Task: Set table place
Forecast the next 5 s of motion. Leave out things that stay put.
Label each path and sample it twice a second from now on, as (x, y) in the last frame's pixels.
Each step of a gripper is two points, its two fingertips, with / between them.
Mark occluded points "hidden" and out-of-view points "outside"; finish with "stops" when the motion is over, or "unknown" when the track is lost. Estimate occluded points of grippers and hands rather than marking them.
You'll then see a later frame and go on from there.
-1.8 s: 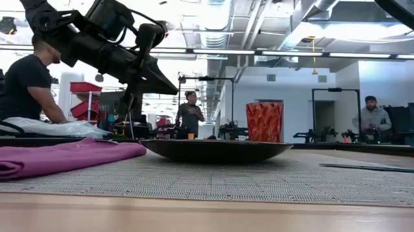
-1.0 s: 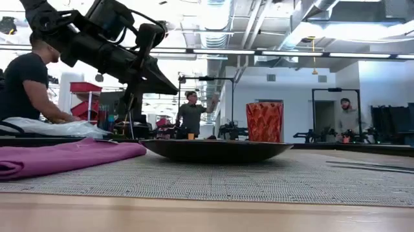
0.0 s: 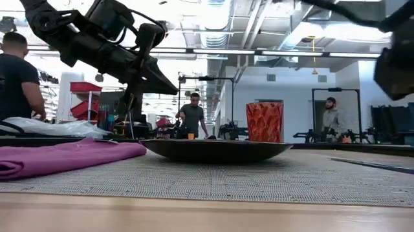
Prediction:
grey woven placemat: (217, 175) (215, 174) (213, 174) (211, 173) stops
black plate: (216, 150) (214, 150) (211, 150) (206, 150) (202, 150) stops
right gripper: outside outside outside outside (366, 160)/(366, 155) (358, 159)/(358, 154) (355, 158)/(356, 154) (369, 160)/(371, 155) (380, 163)/(381, 158) (386, 166)/(387, 163) (387, 168)/(388, 164)

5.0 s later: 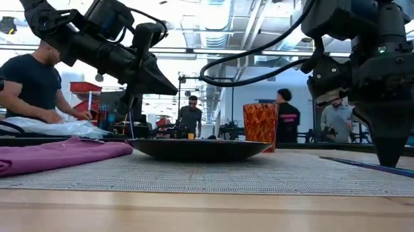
right gripper: (387, 168)/(388, 164) (386, 166)/(387, 162) (380, 164)/(381, 161) (365, 164)/(366, 160) (354, 161)/(355, 157) outside outside outside outside outside outside

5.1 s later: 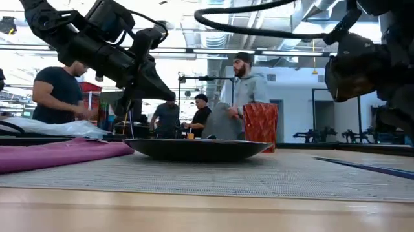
folded purple napkin: (56, 155) (56, 155) (56, 155) (56, 155) (59, 150) (61, 149) stops
iridescent metal knife: (371, 168) (371, 168) (371, 168) (371, 168) (371, 168) (370, 167) (369, 166) (369, 166) (369, 166) (366, 166) (359, 166)
left gripper: (174, 99)/(175, 97) (175, 94)/(176, 91) (130, 118)/(133, 116) (90, 137)/(104, 135) (92, 139)/(99, 137) stops
right gripper: outside outside outside outside outside (409, 168)/(409, 164) (393, 164)/(393, 159) (392, 164)/(392, 160) (387, 165)/(387, 161) (377, 165)/(377, 161) (359, 164)/(360, 160)

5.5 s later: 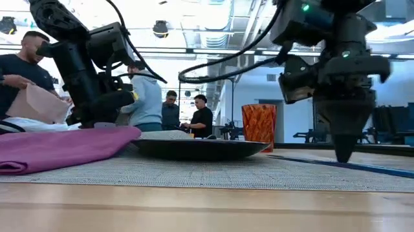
left gripper: (95, 138)/(100, 136) (97, 138)/(102, 136) (99, 138)/(104, 136) (101, 138)/(105, 136) (102, 138)/(106, 136) (102, 138)/(106, 136) (102, 138)/(106, 136) (102, 138)/(106, 136) (103, 137)/(107, 135) (104, 136)/(109, 134) (107, 136)/(112, 134)
right gripper: (342, 163)/(343, 160) (379, 166)/(380, 162) (399, 167)/(400, 163) (352, 158)/(353, 155) outside outside outside outside outside outside outside

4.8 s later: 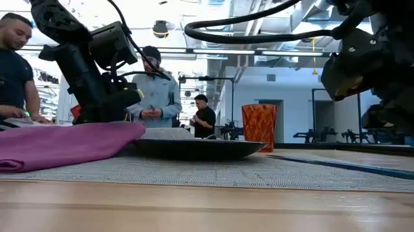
grey woven placemat: (207, 166) (211, 167) (214, 168) stops
black plate: (195, 149) (204, 149) (212, 149) (218, 150) stops
folded purple napkin: (63, 145) (68, 146) (72, 147) stops
iridescent metal knife: (352, 166) (361, 167) (371, 168) (380, 168) stops
left gripper: (105, 136)/(109, 134) (111, 136)/(116, 135) (118, 137)/(122, 135) (122, 137)/(126, 135) stops
right gripper: outside outside outside (413, 173)/(413, 169) (384, 140)/(382, 136) (371, 135)/(367, 132) (369, 144)/(367, 140) (366, 152)/(366, 148) (364, 155)/(364, 150) (363, 158)/(364, 154) (359, 162)/(360, 159)

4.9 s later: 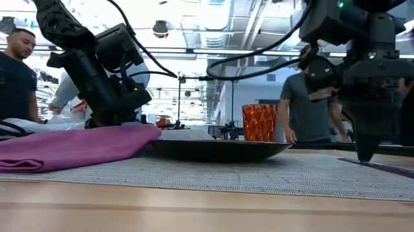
iridescent metal knife: (380, 168) (372, 168) (363, 168) stops
right gripper: (364, 162)/(365, 159) (338, 161)/(339, 158) (316, 159)/(318, 156) (310, 148)/(312, 144) (364, 155)/(365, 151) (406, 159)/(406, 154) outside outside outside outside (413, 162)/(413, 157)

